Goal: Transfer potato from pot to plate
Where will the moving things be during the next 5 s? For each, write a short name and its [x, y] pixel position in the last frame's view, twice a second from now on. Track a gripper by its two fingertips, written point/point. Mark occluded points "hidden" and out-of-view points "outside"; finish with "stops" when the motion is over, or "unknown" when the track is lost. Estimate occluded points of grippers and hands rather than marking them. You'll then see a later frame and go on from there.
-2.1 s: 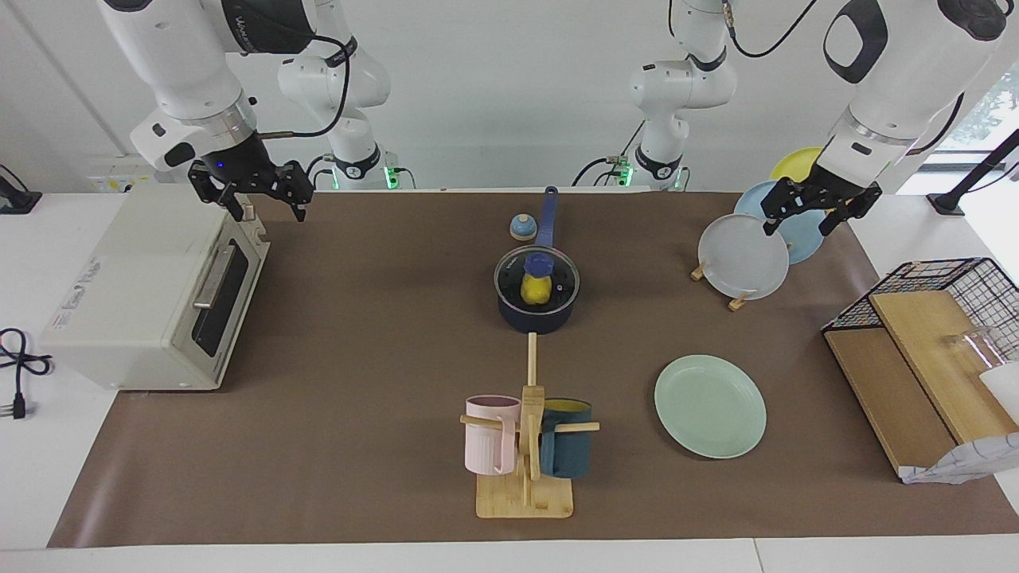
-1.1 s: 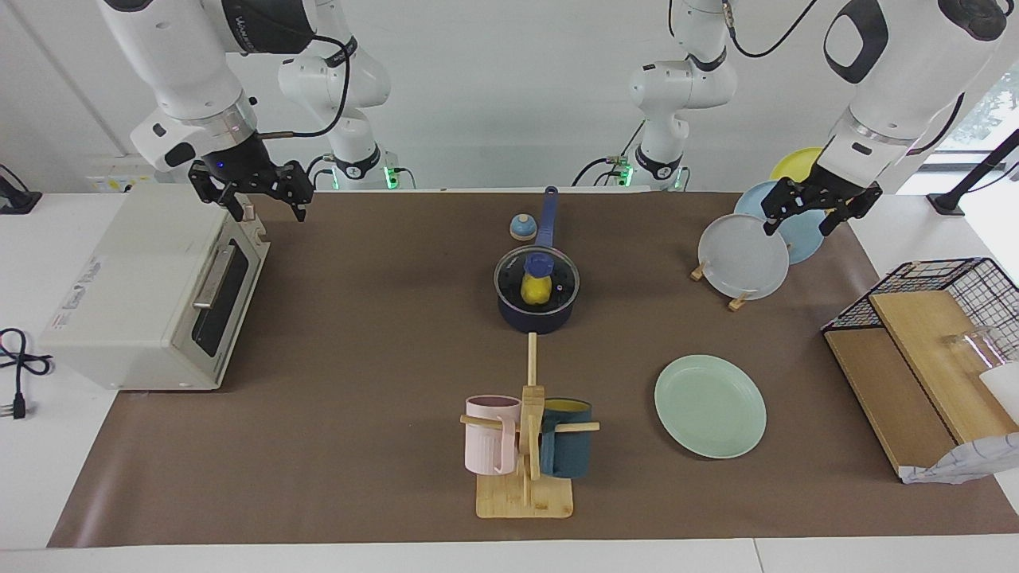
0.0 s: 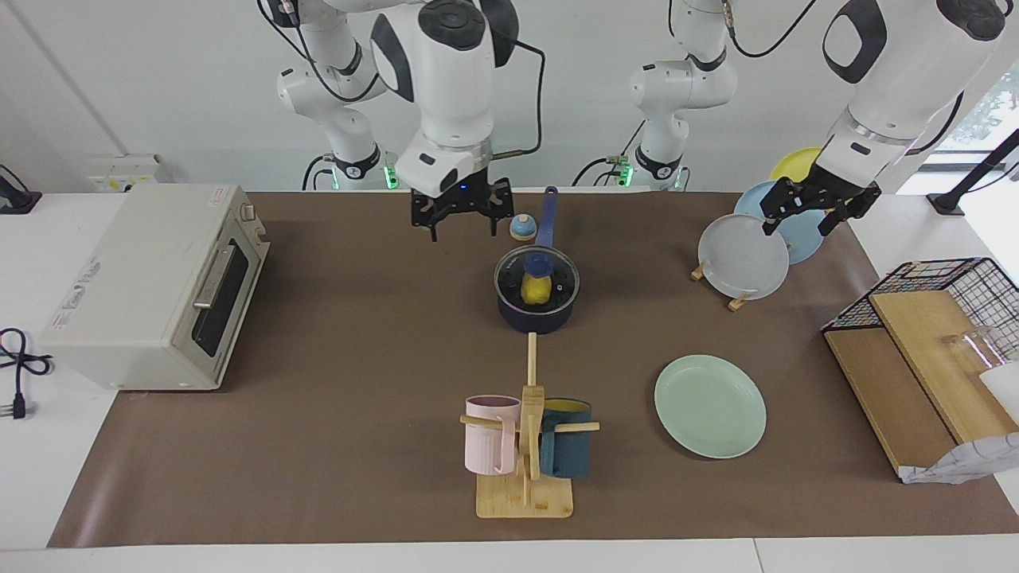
glass lid with blue knob: [537, 279] [537, 279] [537, 279] [537, 279] [537, 279] [537, 279] [530, 281] [471, 305] [381, 344] [341, 369] [341, 369]
robot's left gripper: [771, 231]/[823, 231] [771, 231]/[823, 231] [771, 231]/[823, 231] [771, 231]/[823, 231] [771, 231]/[823, 231] [769, 231]/[821, 231] [768, 231]/[820, 231] [759, 232]/[811, 233] [673, 234]/[722, 231] [594, 233]/[639, 226] [589, 235]/[633, 227]
robot's right gripper: [436, 238]/[490, 233] [510, 243]/[559, 238] [514, 259]/[558, 253] [517, 274]/[560, 267] [520, 277]/[560, 270] [525, 280]/[553, 275] [525, 280]/[552, 276] [468, 297]/[498, 292] [338, 343]/[362, 337] [323, 346]/[329, 345] [311, 334]/[330, 329]

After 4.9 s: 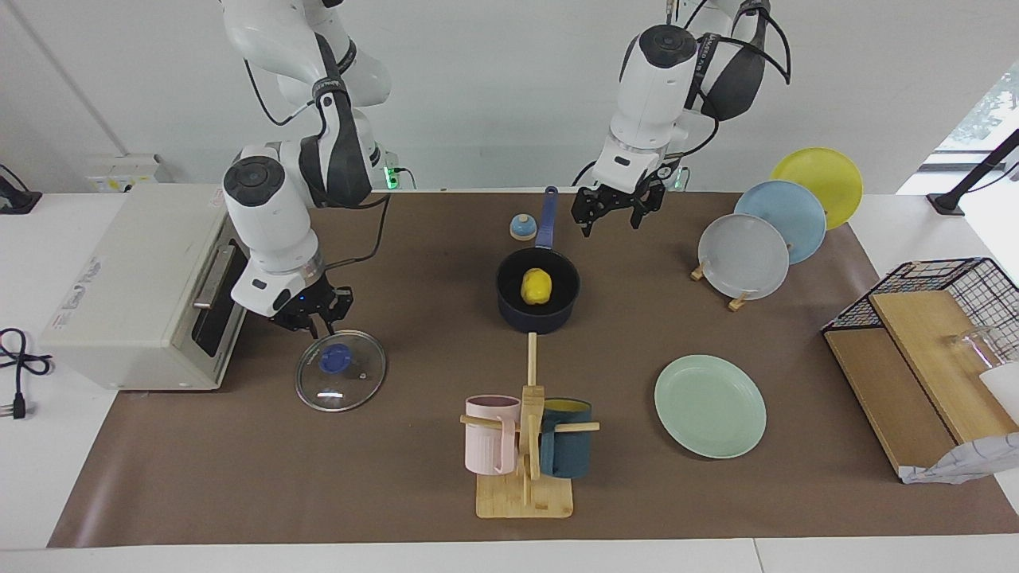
yellow potato: [537, 286] [537, 286] [537, 286] [537, 286] [537, 286] [536, 286] [533, 289] [534, 290] [551, 283] [601, 292] [667, 323]
robot's left gripper: [588, 234]/[633, 227] [590, 236]/[634, 228] [541, 267]/[581, 257] [516, 282]/[553, 270] [512, 287]/[548, 273] [511, 289]/[546, 275] [517, 288]/[539, 279] [518, 289]/[540, 280] [532, 280]/[555, 271] [589, 279]/[615, 272] [658, 311]/[685, 307]
robot's right gripper: [316, 335]/[329, 332] [289, 317]/[333, 307] [266, 250]/[324, 244] [264, 231]/[321, 226] [254, 233]/[312, 231] [237, 232]/[294, 233] [219, 230]/[276, 233] stops

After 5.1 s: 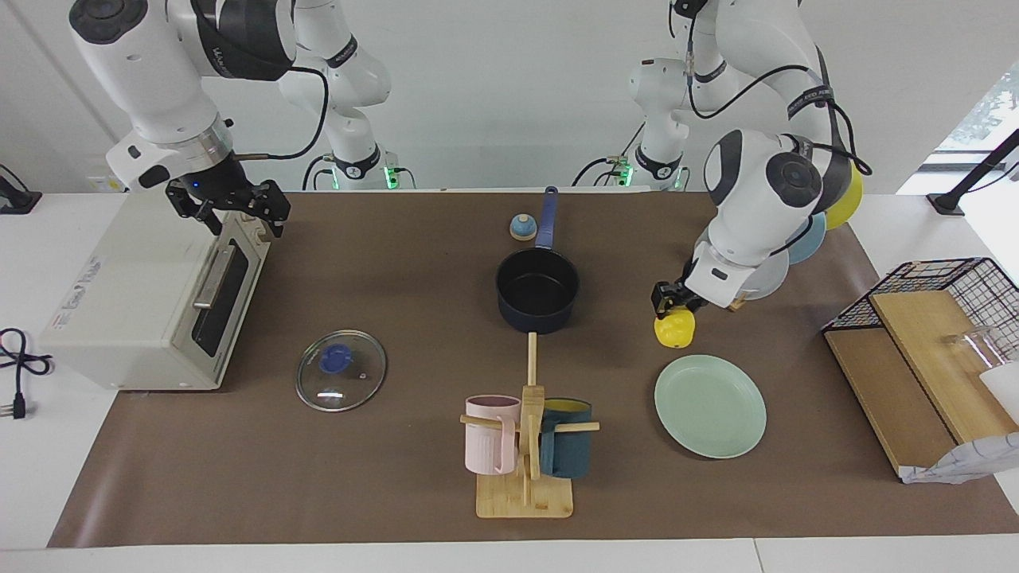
yellow potato: [673, 326] [709, 379] [711, 391] [704, 393] stops
robot's left gripper: [662, 316]/[689, 312] [699, 370]/[726, 366] [699, 382]/[727, 379] [690, 382]/[724, 379] [729, 346]/[775, 340] [784, 238]/[833, 230] [765, 201]/[815, 197] stops

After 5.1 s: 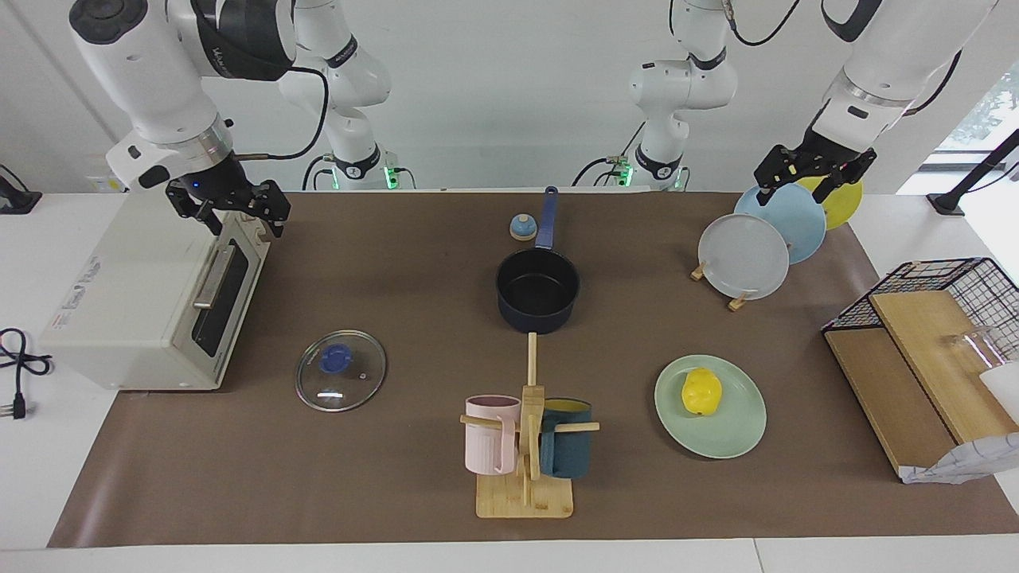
robot's left gripper: [766, 201]/[817, 198] [774, 179]/[828, 177] [779, 165]/[833, 163] [778, 165]/[832, 163] [777, 170]/[830, 168] [759, 235]/[812, 233] [733, 269]/[784, 268] [733, 229]/[784, 229] [739, 222]/[790, 221] stops

